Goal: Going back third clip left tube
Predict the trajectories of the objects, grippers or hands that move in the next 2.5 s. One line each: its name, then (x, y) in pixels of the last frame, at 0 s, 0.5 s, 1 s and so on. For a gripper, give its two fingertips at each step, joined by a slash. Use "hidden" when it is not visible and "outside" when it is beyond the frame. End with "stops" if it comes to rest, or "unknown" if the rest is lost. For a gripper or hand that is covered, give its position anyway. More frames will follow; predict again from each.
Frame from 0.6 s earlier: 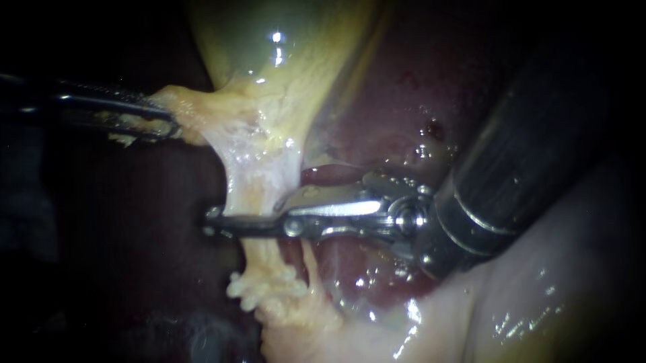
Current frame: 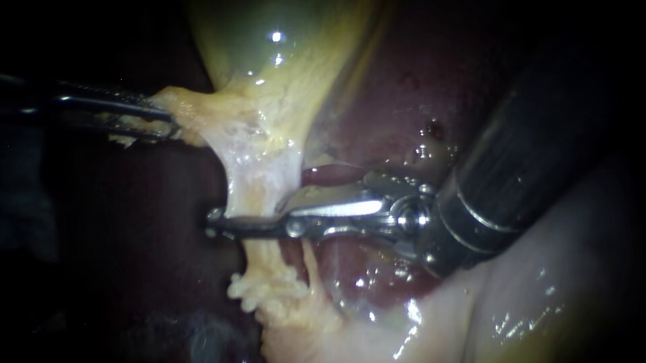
white surgical clip: (246, 222) (250, 208) (252, 194) (251, 191) (250, 191) (262, 198)
left gripper: (174, 118)/(179, 133) (175, 117)/(180, 131) (176, 117)/(180, 129) (175, 118)/(179, 130) (174, 116)/(177, 128) (187, 122)/(190, 134)
right gripper: (210, 215)/(208, 233) (221, 205)/(210, 239) (246, 187)/(237, 227) (309, 176)/(303, 231) (366, 166)/(363, 230) (381, 168)/(383, 233)

